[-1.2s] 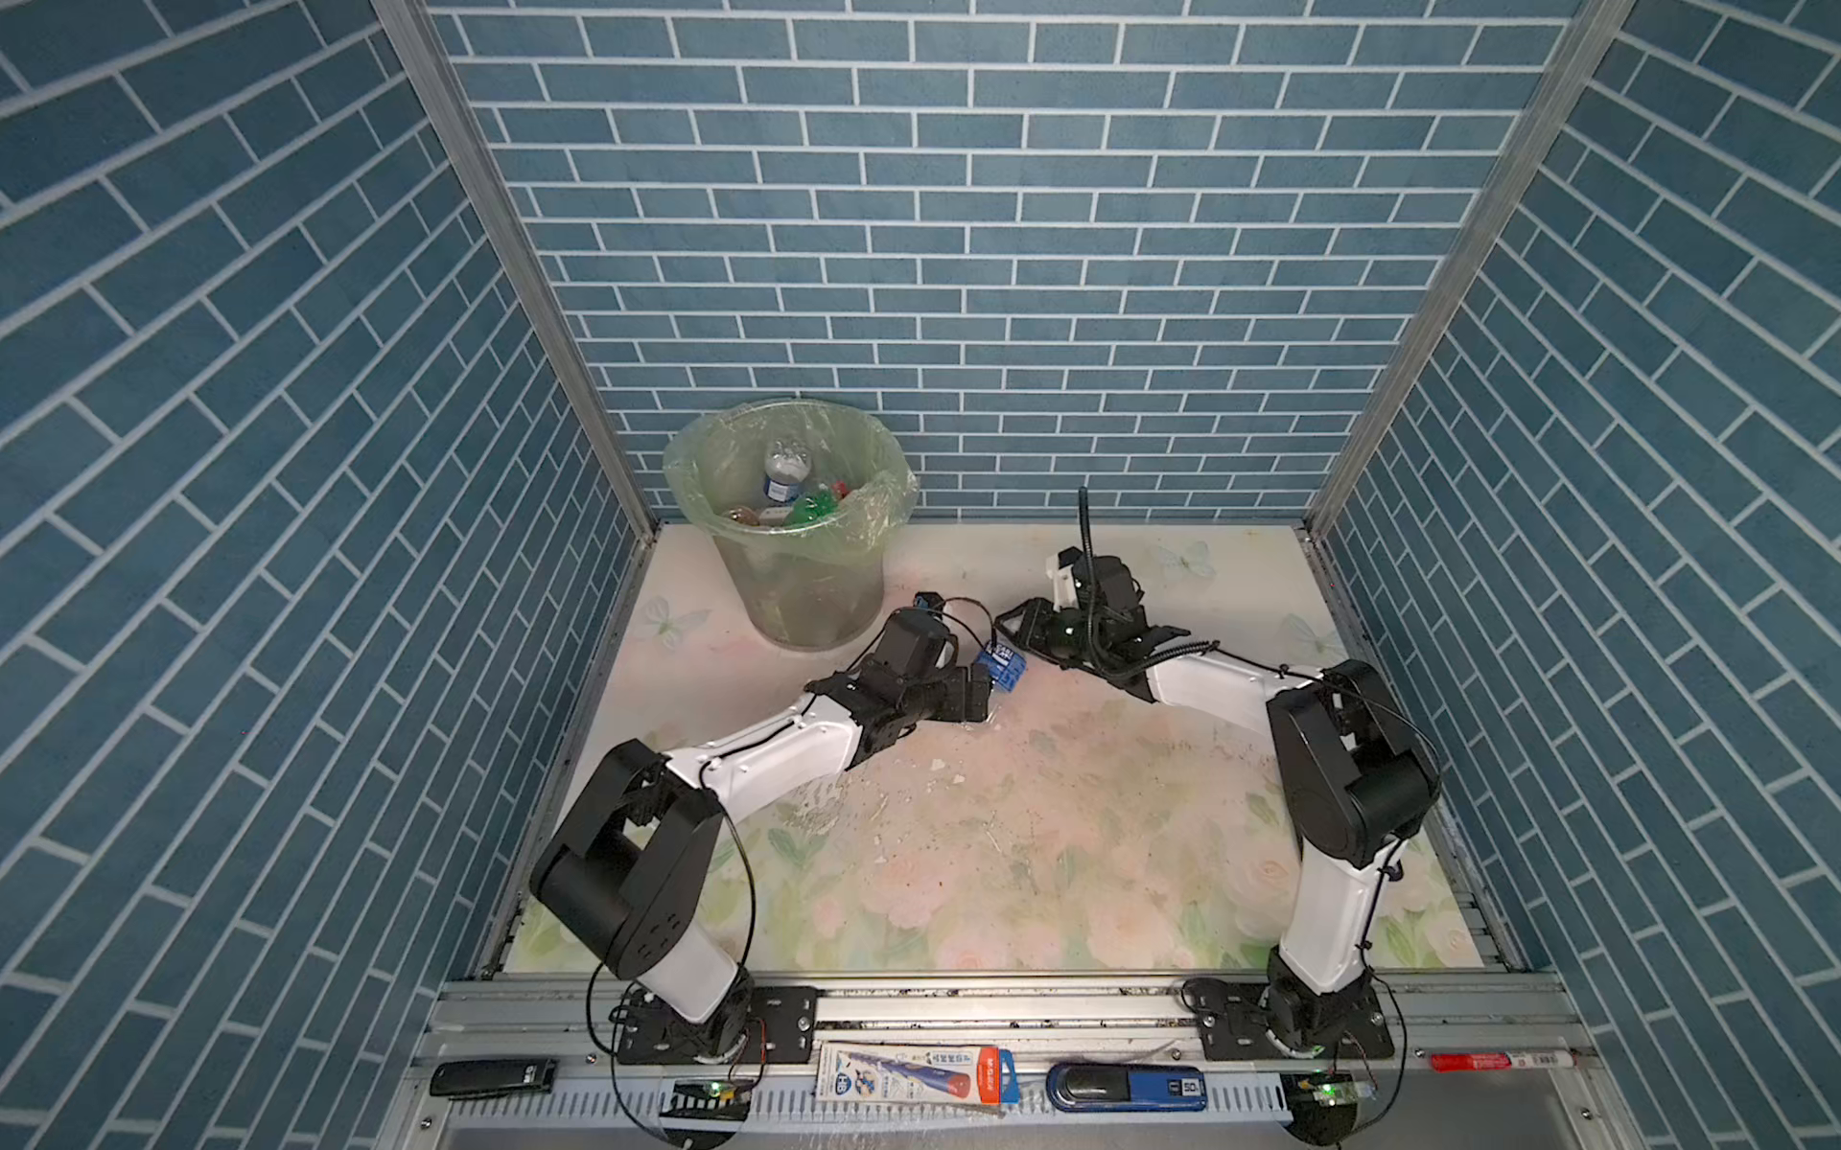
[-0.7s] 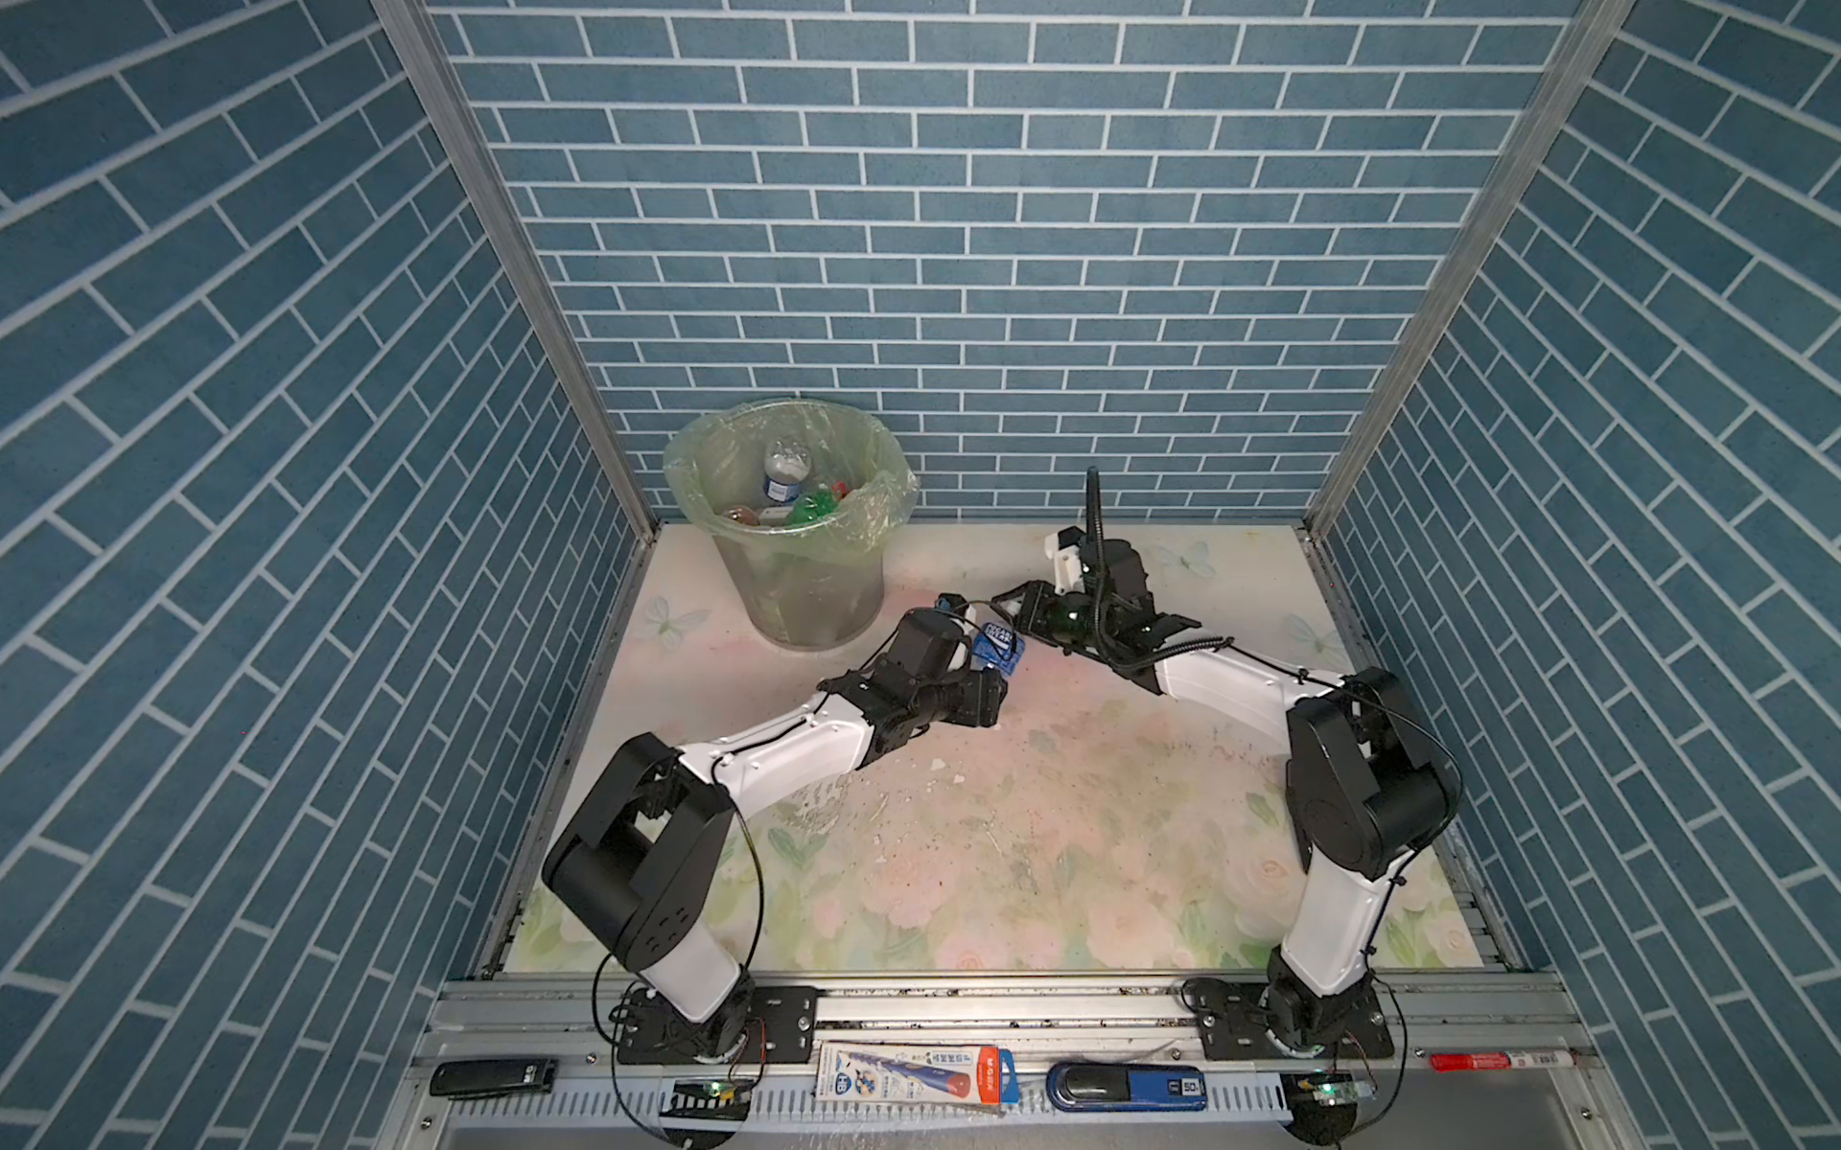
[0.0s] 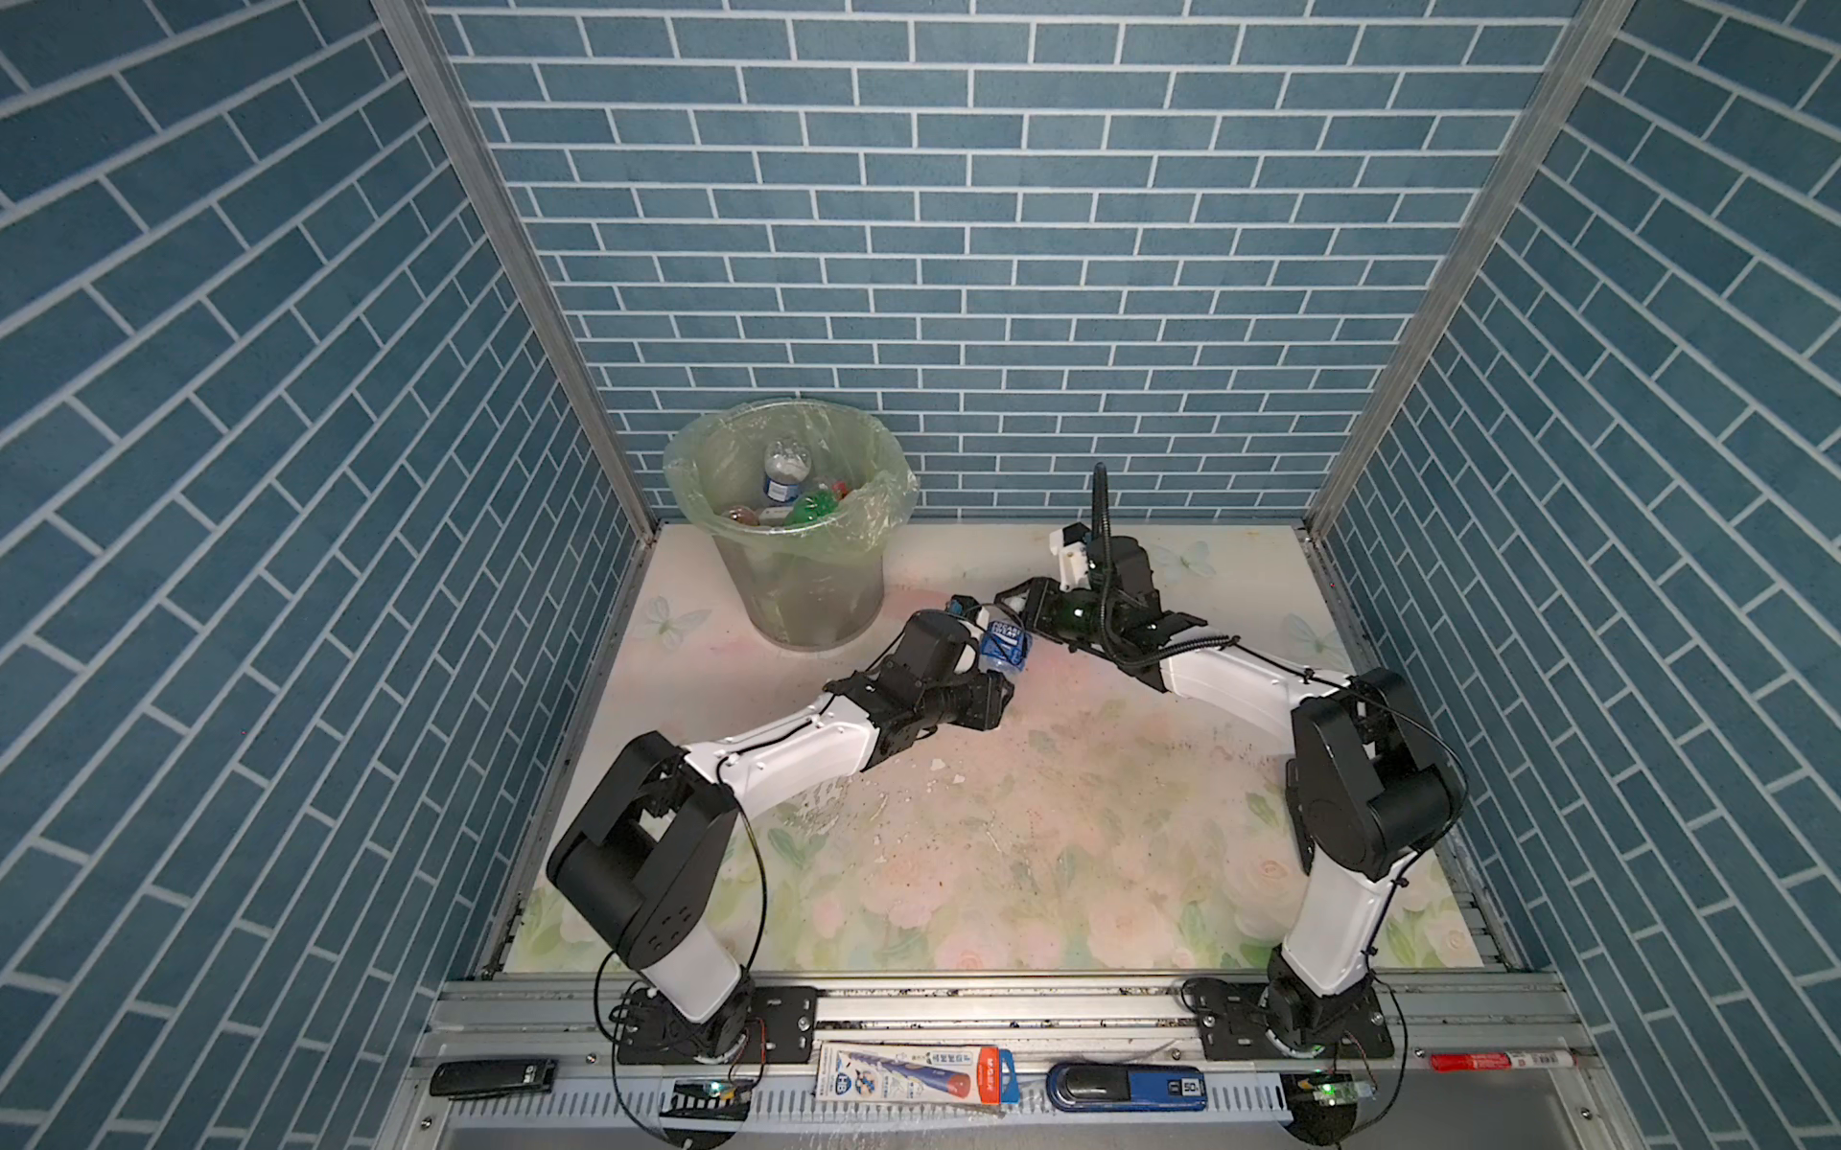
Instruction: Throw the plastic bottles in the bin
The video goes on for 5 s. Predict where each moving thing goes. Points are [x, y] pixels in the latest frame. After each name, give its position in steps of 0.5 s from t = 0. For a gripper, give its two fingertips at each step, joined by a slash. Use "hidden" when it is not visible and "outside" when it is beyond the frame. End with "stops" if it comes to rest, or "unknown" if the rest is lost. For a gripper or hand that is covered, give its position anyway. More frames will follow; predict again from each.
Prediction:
clear plastic bottle with blue label: [1001, 650] [987, 644] [955, 569] [871, 433] hidden hidden hidden hidden hidden hidden [751, 460]
robot's left gripper: [975, 684]/[1010, 690] [958, 678]/[994, 682] [922, 607]/[963, 613] [838, 487]/[887, 492] [716, 362]/[773, 359] [736, 475]/[812, 462] [715, 438]/[797, 422] [697, 430]/[769, 409] [720, 438]/[782, 415] [747, 462]/[805, 438] [701, 391]/[770, 366]
robot's right gripper: [997, 598]/[1013, 605] [1008, 569]/[1037, 583] [1029, 548]/[1076, 556] [965, 580]/[1022, 550] [959, 579]/[1017, 542] stops

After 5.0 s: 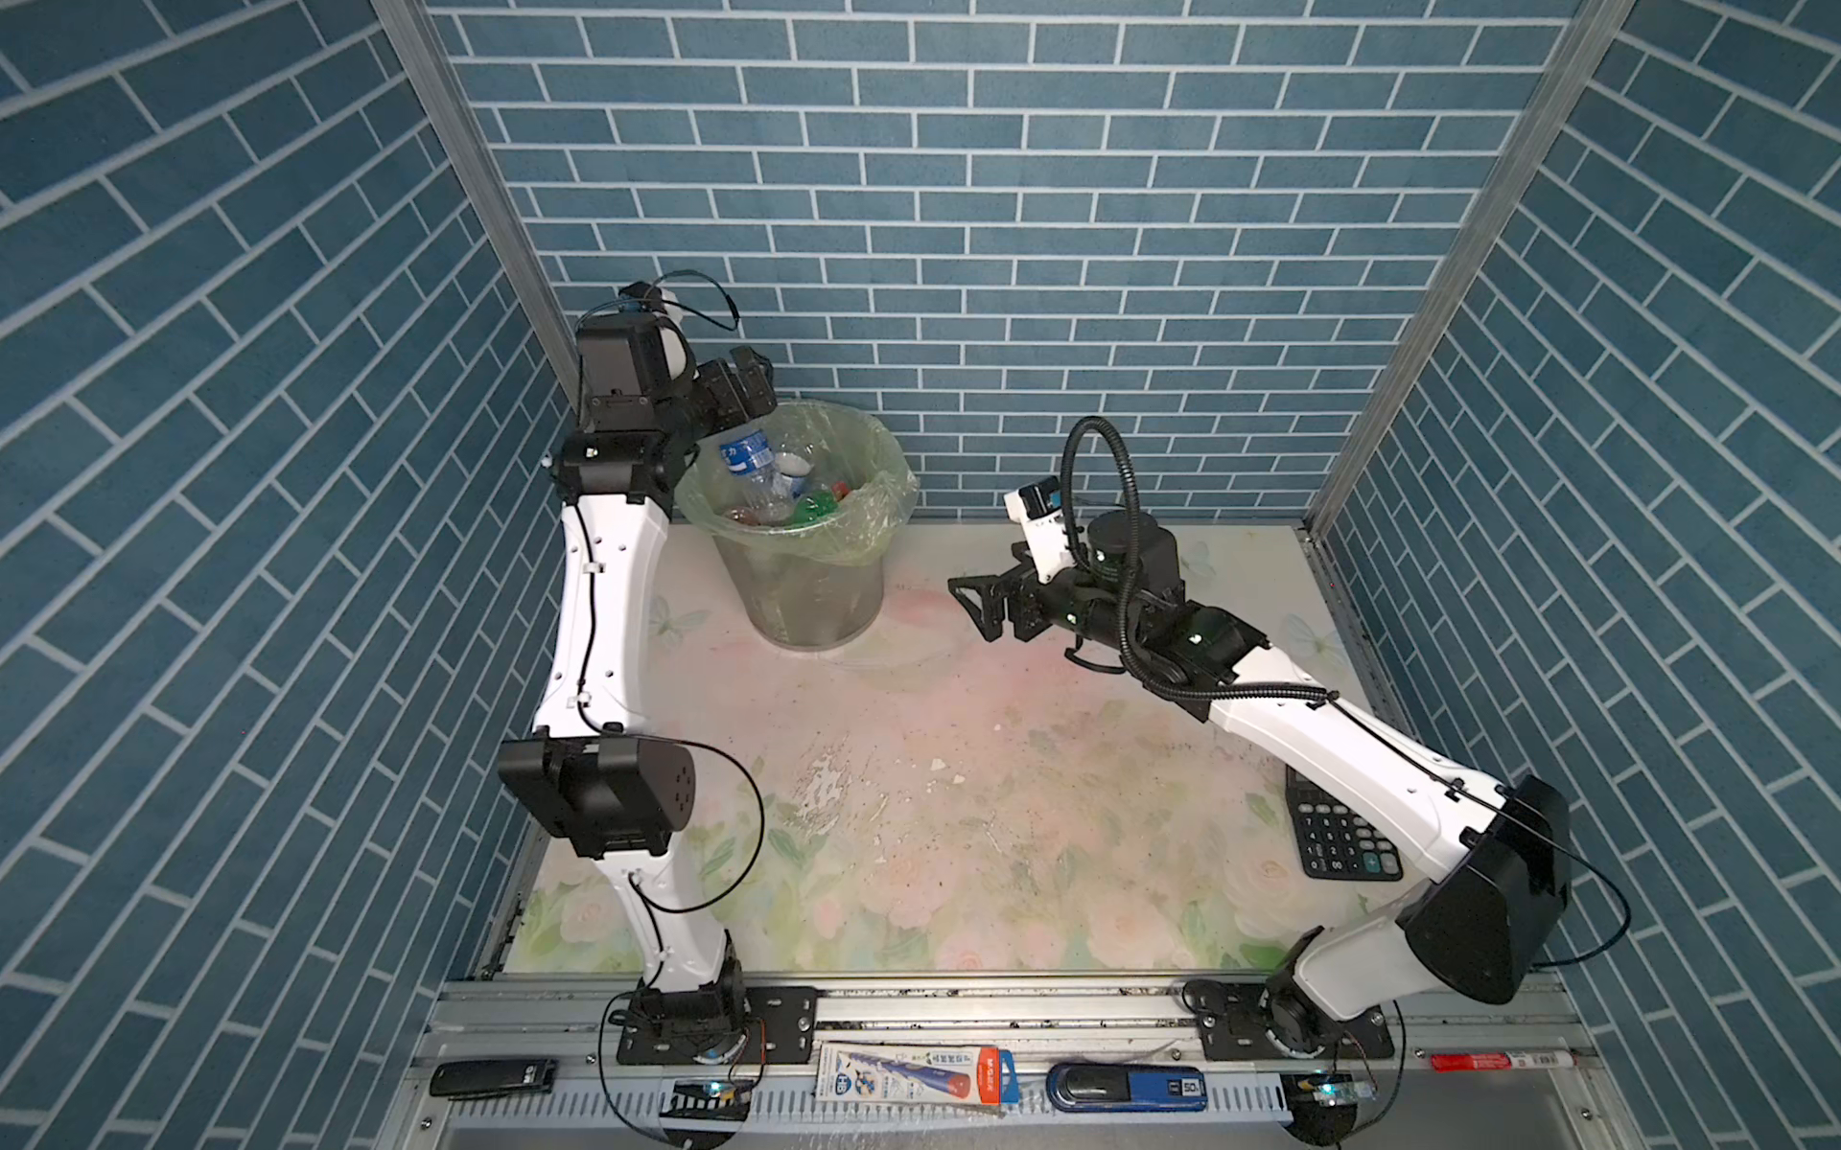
clear plastic bottle with blue label: [751, 460] [751, 463] [739, 463] [736, 463] [736, 463] [761, 470] [801, 491] stops
bin with green liner: [797, 523] [797, 523] [791, 520] [791, 520] [791, 520] [815, 528] [853, 552] stops
robot's left gripper: [701, 391]/[770, 366] [765, 424]/[818, 399] [757, 440]/[814, 415] [649, 410]/[718, 375] [676, 480]/[734, 445] [718, 497]/[776, 467] [754, 520]/[815, 494] [718, 536]/[791, 517] [652, 645]/[726, 611] [631, 716]/[702, 679] [653, 709]/[723, 680]
robot's right gripper: [950, 584]/[1010, 551] [960, 586]/[1021, 552] [954, 594]/[1014, 561] [953, 595]/[1013, 562] [966, 598]/[1026, 564] [976, 588]/[1036, 556] [1003, 575]/[1064, 549] [1069, 579]/[1135, 563] [1212, 597]/[1292, 613] [1259, 662]/[1336, 683] [1277, 677]/[1353, 704]

